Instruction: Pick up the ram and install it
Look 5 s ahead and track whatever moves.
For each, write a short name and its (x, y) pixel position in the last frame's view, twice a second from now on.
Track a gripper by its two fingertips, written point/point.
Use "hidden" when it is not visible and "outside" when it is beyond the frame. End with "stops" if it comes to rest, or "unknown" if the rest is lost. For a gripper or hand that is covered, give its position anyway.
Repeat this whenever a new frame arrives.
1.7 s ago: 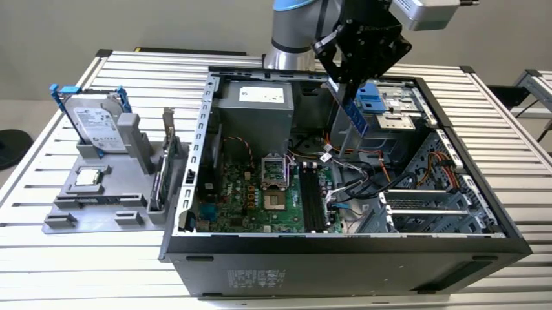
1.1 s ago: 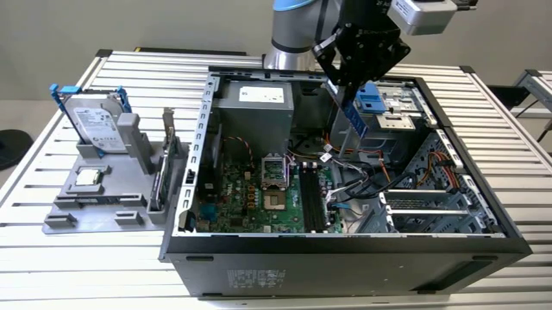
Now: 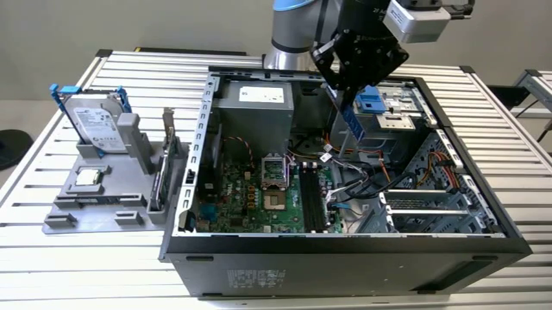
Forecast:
blue RAM module: (344, 111) (344, 114) (344, 115) (344, 117) (345, 119) (345, 121) (344, 123) (344, 125) (343, 127) stops
gripper: (343, 106)/(343, 106) (342, 108)/(342, 108) (343, 110)/(343, 110) (343, 111)/(343, 111) (343, 114)/(343, 114) (343, 116)/(343, 116) (342, 118)/(342, 118) (342, 120)/(342, 120) (342, 122)/(342, 122) stops

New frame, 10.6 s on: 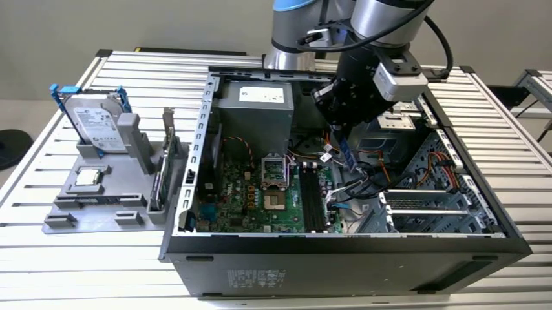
blue RAM module: (341, 141) (341, 142) (341, 142) (341, 142) (340, 143) (339, 144) (338, 147) (337, 151) (335, 155) (334, 160) (334, 164)
gripper: (340, 137)/(340, 137) (339, 138)/(339, 138) (339, 138)/(339, 138) (339, 138)/(339, 138) (339, 139)/(339, 139) (339, 140)/(339, 140) (338, 142)/(338, 142) (337, 146)/(337, 146) (335, 150)/(335, 150) (335, 155)/(335, 155) (334, 160)/(334, 160)

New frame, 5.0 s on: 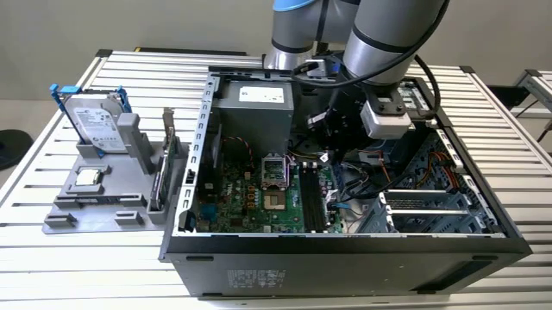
blue RAM module: (334, 164) (333, 168) (331, 172) (330, 176) (330, 180) (328, 183) (327, 186) (327, 189) (326, 190) stops
gripper: (334, 160)/(334, 160) (333, 164)/(333, 164) (332, 168)/(332, 168) (331, 172)/(331, 172) (330, 176)/(330, 176) (329, 179)/(329, 179) (328, 181)/(328, 181) (327, 184)/(327, 184) (326, 186)/(326, 186) stops

